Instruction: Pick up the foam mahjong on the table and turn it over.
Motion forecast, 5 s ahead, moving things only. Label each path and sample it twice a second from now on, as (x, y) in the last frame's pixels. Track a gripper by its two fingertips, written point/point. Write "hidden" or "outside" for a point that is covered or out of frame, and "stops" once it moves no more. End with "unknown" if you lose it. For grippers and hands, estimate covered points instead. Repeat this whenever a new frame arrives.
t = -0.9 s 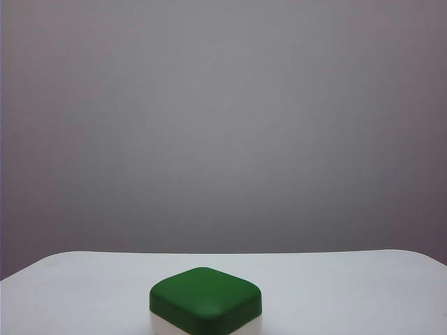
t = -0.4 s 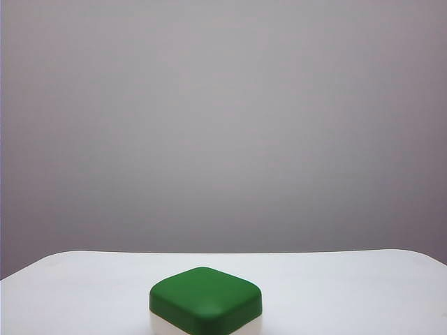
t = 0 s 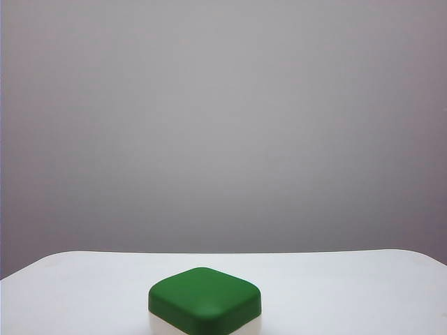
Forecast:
green and white foam mahjong tile: (206, 307) (206, 307) (206, 307) (206, 307) (204, 307) (191, 310) (256, 283) (328, 273) (358, 253) (312, 267) (272, 277)
robot's left gripper: outside outside (2, 61)/(2, 61) (22, 80)/(22, 80) (25, 93)/(25, 93) (26, 92)/(26, 92) (29, 89)/(29, 89) (32, 81)/(32, 81) (35, 85)/(35, 85) (36, 89)/(36, 89) (35, 89)/(35, 89)
robot's right gripper: outside (362, 80)/(362, 80) (282, 182)/(290, 189) (241, 227)/(254, 241) (236, 264)/(253, 278) (210, 288)/(225, 301) (266, 263)/(267, 264) (344, 266)/(346, 266) (372, 237)/(373, 236) (291, 255)/(300, 249) (210, 228)/(239, 227)

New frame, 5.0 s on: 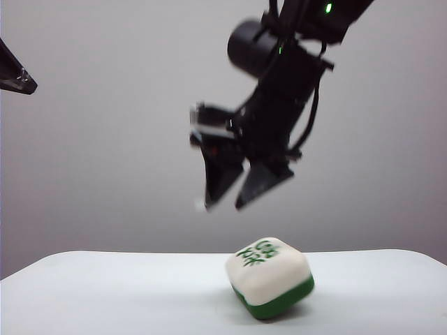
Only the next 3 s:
robot's left gripper: (35, 90)/(35, 90) (38, 82)/(38, 82) outside outside outside outside outside
robot's right gripper: (205, 216)/(234, 216) (268, 168)/(278, 170) (377, 104)/(378, 104) outside outside outside outside

